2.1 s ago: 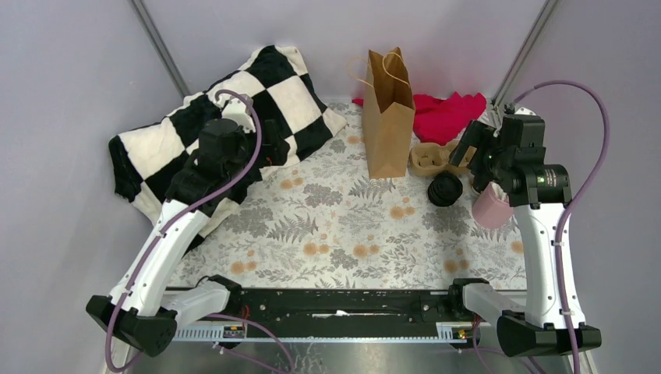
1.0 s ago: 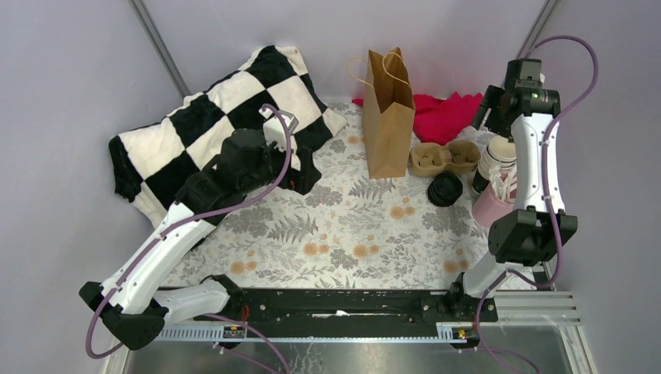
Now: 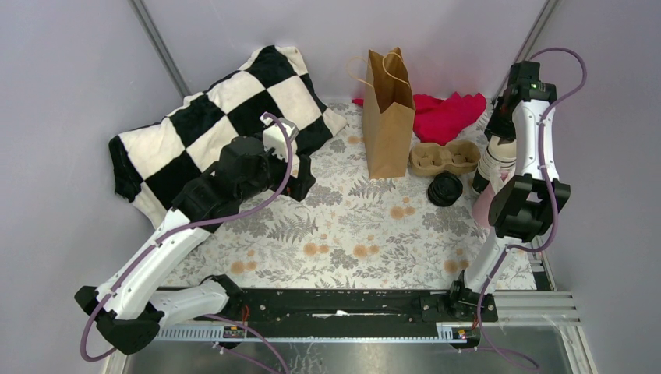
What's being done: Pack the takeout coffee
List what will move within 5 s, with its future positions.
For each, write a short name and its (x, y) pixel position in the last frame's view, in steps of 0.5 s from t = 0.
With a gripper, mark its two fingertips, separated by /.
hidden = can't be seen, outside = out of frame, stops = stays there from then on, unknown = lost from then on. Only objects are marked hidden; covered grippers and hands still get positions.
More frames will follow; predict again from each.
black paper coffee cup: (498, 159) (498, 159) (500, 159) (502, 155) (501, 138) (478, 158) (441, 211) (421, 223) (401, 218) stops
robot's right gripper: (490, 139)/(498, 142) (491, 141)/(494, 142) (494, 142)/(494, 142) (496, 139)/(496, 139) (514, 115)/(514, 115) (432, 178)/(432, 178) (423, 213)/(423, 213) (414, 215)/(414, 215) (386, 215)/(386, 215) (382, 195)/(398, 193) (429, 178)/(443, 182)

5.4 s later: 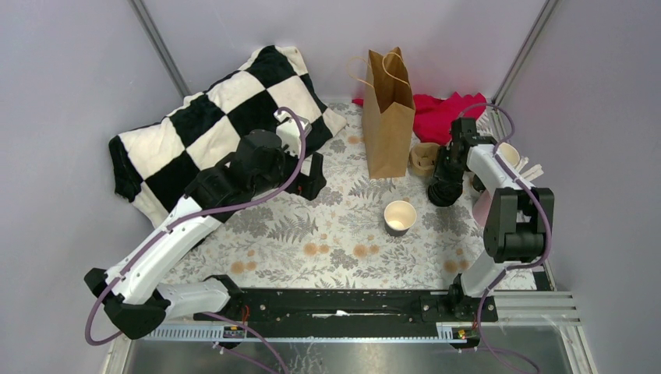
black plastic lid: (445, 188) (445, 188) (445, 188) (441, 181) (394, 169) (366, 170) (366, 172) (365, 172) (365, 177) stops
robot's left gripper: (296, 168)/(325, 181) (297, 168)/(326, 181) (298, 168)/(327, 181) (303, 166)/(333, 177) (341, 170)/(365, 166) (351, 185)/(365, 169) (354, 183)/(366, 167) (355, 183)/(369, 169) stops
robot's right gripper: (432, 183)/(441, 186) (434, 185)/(436, 186) (436, 184)/(436, 184) (445, 168)/(445, 168) (386, 162)/(386, 162) (369, 162)/(369, 162) (370, 162)/(370, 162) stops

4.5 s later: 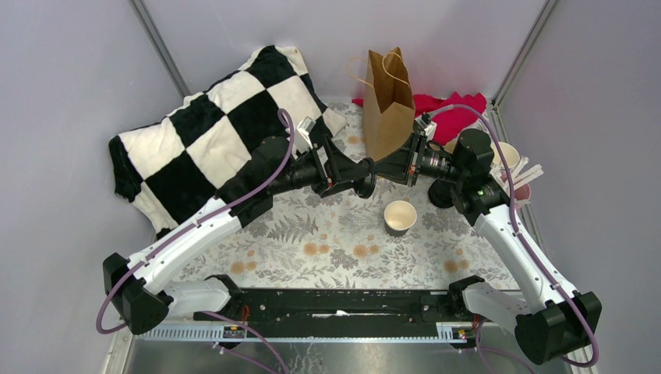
black plastic lid: (365, 178) (365, 178) (364, 176) (363, 174) (362, 172) (399, 199) (402, 213) stops
robot's left gripper: (354, 183)/(368, 171) (353, 184)/(369, 172) (356, 183)/(371, 171) (356, 183)/(369, 172) (348, 177)/(368, 170) (392, 206)/(417, 215) (394, 205)/(418, 219) (385, 207)/(408, 223) (386, 202)/(411, 218) (386, 199)/(413, 216) (336, 183)/(363, 181)
robot's right gripper: (369, 168)/(369, 168) (369, 167)/(369, 167) (369, 167)/(369, 167) (369, 164)/(369, 169) (397, 151)/(416, 161) (462, 169)/(495, 177) (461, 177)/(494, 185) (455, 179)/(487, 186) (454, 179)/(486, 187) (452, 179)/(484, 187) (418, 185)/(448, 191)

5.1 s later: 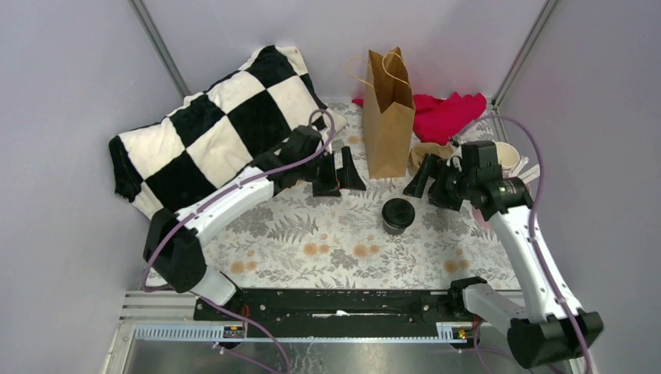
robot's left gripper: (342, 194)/(365, 188) (362, 208)/(379, 198) (374, 217)/(389, 209) stops
robot's right gripper: (405, 191)/(429, 200) (410, 203)/(420, 216) (408, 205)/(417, 217) (406, 209)/(414, 220) (404, 213)/(410, 224) (407, 217)/(412, 224) (406, 215)/(414, 226) (403, 220)/(408, 228) (402, 203)/(413, 216) (402, 203)/(410, 213) (404, 193)/(414, 204)

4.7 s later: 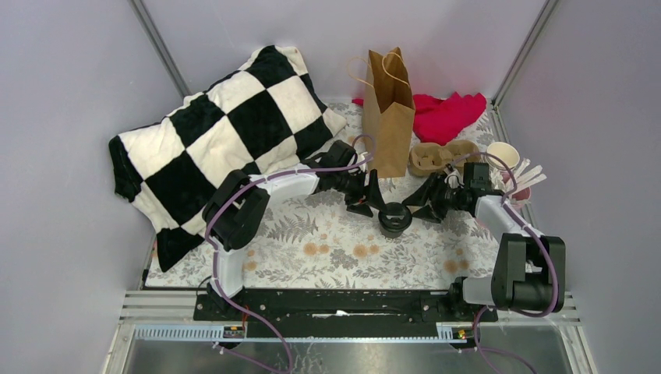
robot's left gripper: (373, 214)/(386, 210) (373, 214)/(386, 210) (373, 215)/(386, 210) (373, 215)/(386, 211) (373, 215)/(386, 210) (374, 215)/(387, 211) (374, 215)/(387, 211) (369, 206)/(391, 201) (330, 176)/(356, 175) (322, 186)/(349, 188) (320, 188)/(347, 190)
robot's right gripper: (402, 203)/(411, 214) (402, 201)/(411, 212) (401, 205)/(409, 214) (402, 207)/(410, 216) (402, 214)/(416, 229) (401, 224)/(408, 233) (402, 222)/(411, 234) (402, 207)/(422, 219) (385, 210)/(415, 206) (384, 218)/(414, 211) (385, 220)/(413, 214)

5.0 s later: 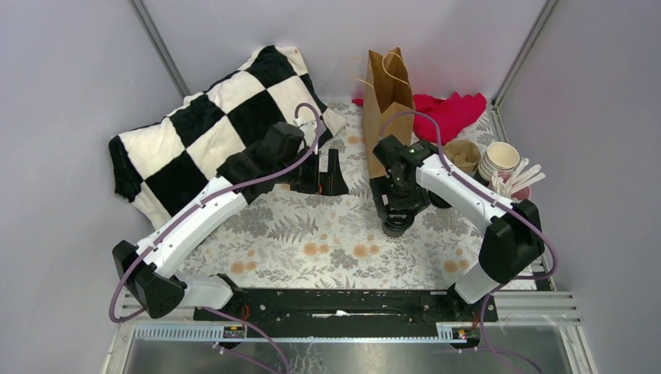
black paper coffee cup: (397, 220) (397, 220) (418, 221) (456, 223) stops
black plastic lid: (398, 216) (398, 216) (418, 217) (457, 219) stops
robot's left gripper: (321, 187)/(347, 190) (320, 190)/(346, 192) (321, 190)/(347, 193) (320, 189)/(346, 193) (319, 185)/(345, 189) (321, 179)/(346, 184) (317, 178)/(343, 184) stops
robot's right gripper: (385, 220)/(413, 214) (386, 219)/(412, 214) (408, 221)/(435, 220) (447, 218)/(474, 227) (445, 216)/(476, 228) (458, 139)/(487, 149) (480, 141)/(497, 147) (482, 144)/(491, 147) (489, 148)/(489, 148) (495, 144)/(495, 144) (497, 136)/(497, 136)

